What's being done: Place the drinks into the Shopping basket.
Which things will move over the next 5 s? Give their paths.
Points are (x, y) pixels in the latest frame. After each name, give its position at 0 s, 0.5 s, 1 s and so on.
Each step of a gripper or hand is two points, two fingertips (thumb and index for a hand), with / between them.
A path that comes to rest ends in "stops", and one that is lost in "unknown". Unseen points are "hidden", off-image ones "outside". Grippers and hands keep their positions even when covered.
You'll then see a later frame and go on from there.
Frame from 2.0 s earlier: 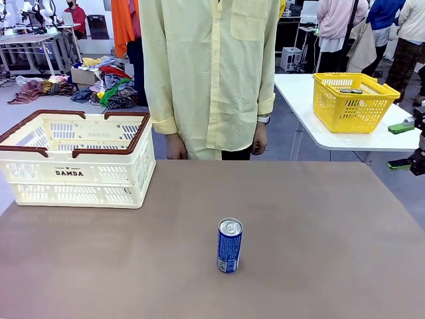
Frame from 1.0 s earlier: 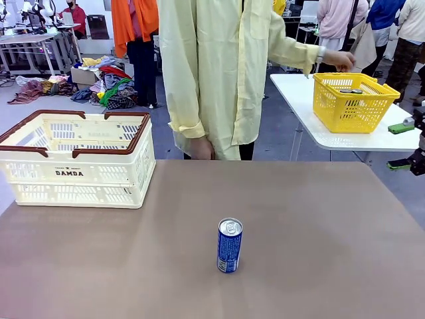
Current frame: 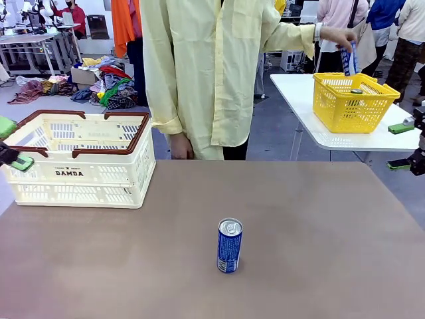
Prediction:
blue drink can: (349, 58) (304, 99) (209, 179) (162, 231) (155, 240) stops
hand on the left: (193, 157)/(186, 161) (179, 158)/(174, 161) outside outside outside outside (170, 153)/(168, 157) (172, 154)/(169, 158) (173, 155)/(169, 159) outside outside
hand on the right: (340, 48)/(351, 52) (297, 86)/(313, 91) (210, 158)/(220, 172) (165, 212)/(175, 222) (161, 218)/(174, 235) (178, 197)/(189, 212) (255, 152)/(258, 156) (250, 157)/(255, 161) (260, 159)/(265, 163) (258, 157)/(262, 161) (254, 154)/(257, 158)
robot's left gripper: (10, 136)/(30, 167) (17, 141)/(34, 171) (137, 182)/(112, 199) (21, 163)/(5, 187) outside outside (128, 145)/(94, 173) (232, 195)/(189, 204) (241, 209)/(202, 210) (252, 219)/(213, 221) (251, 244)/(212, 243)

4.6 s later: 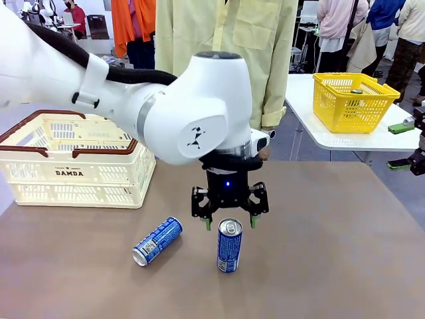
blue drink can: (229, 245) (229, 245) (229, 245) (229, 245) (225, 236) (203, 187) (147, 136) (122, 118) (107, 110) (89, 115) (89, 142)
hand on the right: (257, 156)/(261, 160) (253, 153)/(257, 158) outside outside outside (238, 155)/(241, 159) stops
robot's left gripper: (252, 224)/(213, 225) (251, 246)/(212, 245) (247, 245)/(210, 243) (245, 248)/(217, 246) (243, 247)/(220, 246) (227, 198)/(203, 199) (158, 120)/(135, 122) (131, 118)/(110, 120) (122, 109)/(101, 110) (92, 110)/(75, 111) (96, 140)/(81, 138)

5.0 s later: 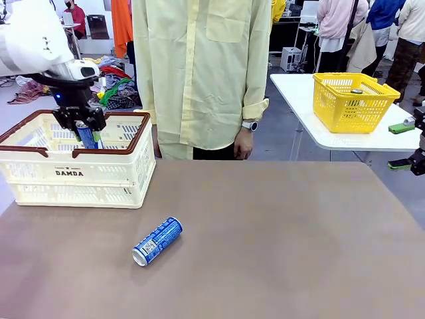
blue drink can: (89, 142) (90, 154) (89, 158) (77, 191) stops
hand on the left: (161, 155)/(159, 158) (161, 155)/(159, 158) (161, 155)/(159, 158) (160, 156)/(159, 159) (161, 156)/(159, 159) (161, 156)/(159, 160) (162, 157)/(159, 160) (163, 157)/(160, 161) (166, 157)/(162, 161) (170, 157)/(166, 161) (178, 158)/(173, 162)
hand on the right: (234, 156)/(238, 159) (234, 156)/(238, 159) (234, 156)/(238, 159) (235, 157)/(238, 160) (236, 158)/(240, 161) (238, 158)/(241, 161) (239, 158)/(243, 162) (240, 158)/(244, 162) (242, 158)/(246, 161) (244, 157)/(248, 160) (255, 145)/(259, 149)
robot's left gripper: (96, 140)/(81, 138) (98, 152)/(83, 150) (99, 154)/(81, 153) (104, 152)/(77, 150) (102, 139)/(74, 138) (46, 63)/(23, 82) outside outside outside stops

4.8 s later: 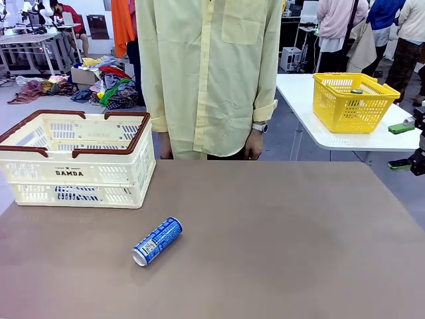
blue drink can: (157, 241) (157, 241) (157, 241) (157, 241) (157, 241) (157, 241) (157, 241) (157, 241) (157, 241) (166, 248) (169, 250)
green drink can: (353, 106) (353, 106) (353, 105) (352, 97) (349, 90) (331, 127) (305, 207) (304, 225) (304, 228) stops
hand on the left: (173, 158)/(168, 161) (186, 158)/(181, 162) (198, 157)/(193, 163) (203, 157)/(198, 162) (205, 157)/(200, 162) (189, 154)/(185, 158) (171, 148)/(169, 152) (167, 147)/(166, 151) (170, 154)/(166, 158) (180, 157)/(176, 161) (181, 154)/(176, 159)
hand on the right: (246, 156)/(249, 159) (269, 128)/(273, 133) (294, 103)/(299, 108) (324, 93)/(332, 91) (344, 84)/(358, 78) (323, 118)/(341, 121) (297, 193)/(317, 206) (291, 207)/(321, 224) (276, 158)/(287, 163) (258, 150)/(262, 154) (254, 154)/(256, 158)
robot's left gripper: outside outside outside (118, 135)/(91, 163) (191, 191)/(155, 200) (194, 191)/(159, 200) (165, 219)/(134, 210) (160, 247)/(134, 233) (164, 256)/(140, 242) (174, 252)/(154, 234) (179, 253)/(160, 235)

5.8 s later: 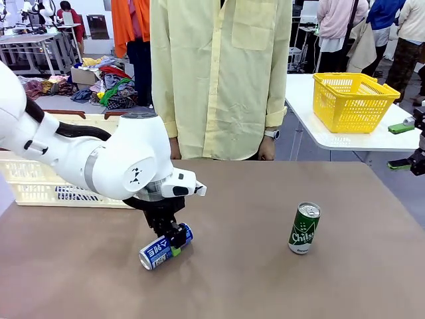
blue drink can: (166, 247) (166, 247) (135, 180) (98, 129) (97, 130) (103, 119) (108, 126) (110, 139) (112, 147) (115, 162) (117, 178)
hand on the left: (181, 157)/(177, 161) (181, 156)/(177, 160) (180, 153)/(176, 158) (175, 152)/(173, 157) (173, 153)/(170, 157) (172, 155)/(170, 159) stops
hand on the right: (259, 158)/(262, 161) (256, 158)/(259, 161) (253, 154)/(256, 158) (246, 154)/(250, 158) stops
robot's left gripper: (176, 253)/(164, 242) (176, 252)/(164, 242) (149, 170)/(133, 167) (107, 123)/(89, 128) (114, 131)/(95, 133) (113, 109)/(96, 113) (121, 125)/(105, 129) (122, 144)/(106, 146) (121, 154)/(105, 155) (123, 154)/(107, 155) (127, 151)/(100, 152)

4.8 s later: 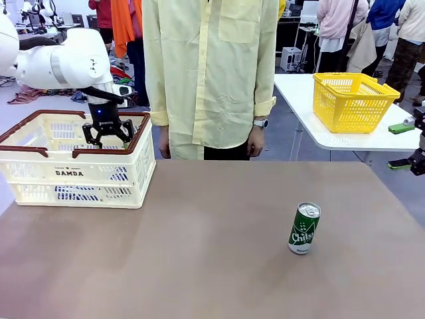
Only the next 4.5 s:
hand on the right: (248, 154)/(251, 157) (248, 153)/(251, 156) (248, 153)/(251, 157) (248, 154)/(252, 157) (248, 154)/(252, 158) (247, 153)/(250, 156) (244, 152)/(248, 155) (241, 152)/(244, 156) (238, 153)/(241, 157) (236, 153)/(239, 157)
robot's left gripper: (126, 153)/(103, 154) (124, 141)/(97, 142) (87, 84)/(65, 97) (13, 109)/(9, 139) (7, 131)/(11, 163) (2, 128)/(6, 160) stops
robot's right gripper: (389, 166)/(389, 132) (389, 166)/(389, 132) (389, 166)/(389, 132) (389, 166)/(389, 132) (389, 166)/(389, 132) (389, 166)/(389, 132) (389, 166)/(389, 132) (386, 165)/(384, 131) (331, 146)/(303, 128) (340, 165)/(306, 162)

